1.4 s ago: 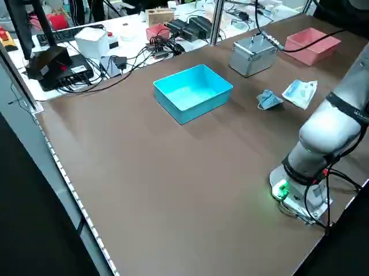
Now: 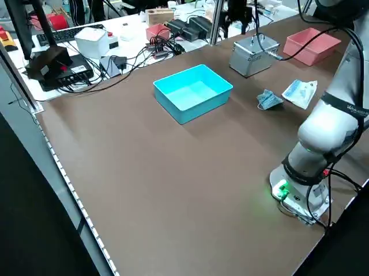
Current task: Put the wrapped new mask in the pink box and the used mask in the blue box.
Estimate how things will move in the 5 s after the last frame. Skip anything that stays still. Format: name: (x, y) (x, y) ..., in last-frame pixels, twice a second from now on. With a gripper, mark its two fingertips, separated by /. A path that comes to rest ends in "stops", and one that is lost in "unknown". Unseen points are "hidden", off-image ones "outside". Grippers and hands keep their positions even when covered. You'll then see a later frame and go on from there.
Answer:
used blue face mask: (269, 100) (269, 100) (269, 100) (269, 100) (269, 100) (269, 102) (258, 86) (247, 69) (236, 52) (206, 57) (197, 70)
wrapped new face mask: (300, 93) (300, 93) (300, 93) (300, 93) (301, 93) (302, 94) (304, 87) (306, 79) (308, 71) (310, 45) hidden
left gripper: (225, 34)/(244, 32) (241, 59)/(257, 55) (257, 84)/(269, 79) (259, 91)/(269, 87) (261, 97)/(268, 94) (264, 97)/(266, 95) (254, 80)/(256, 79) (244, 62)/(246, 62) (233, 45)/(235, 44) (202, 50)/(204, 49) (192, 64)/(195, 63)
right gripper: outside outside (304, 41)/(318, 43) (303, 64)/(312, 63) (303, 84)/(307, 81) (304, 89)/(307, 88) (307, 81)/(309, 80) (310, 71)/(312, 71) (313, 62)/(315, 62) (309, 36)/(311, 35) (308, 34)/(311, 34)

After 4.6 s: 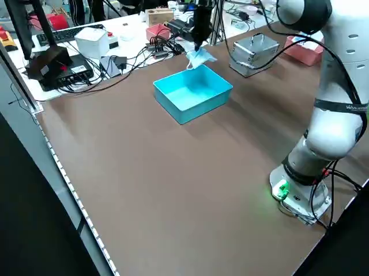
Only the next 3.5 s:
used blue face mask: (200, 58) (196, 73) (192, 89) (191, 92) (191, 94) stops
wrapped new face mask: (310, 40) hidden hidden hidden hidden (313, 49) stops
left gripper: (195, 51)/(198, 50) (191, 67)/(194, 66) (187, 83)/(190, 82) (189, 66)/(196, 66) (192, 44)/(205, 44) (195, 22)/(213, 22) outside outside
right gripper: (308, 30)/(311, 30) (308, 35)/(311, 34) (307, 40)/(312, 39) outside outside outside outside outside

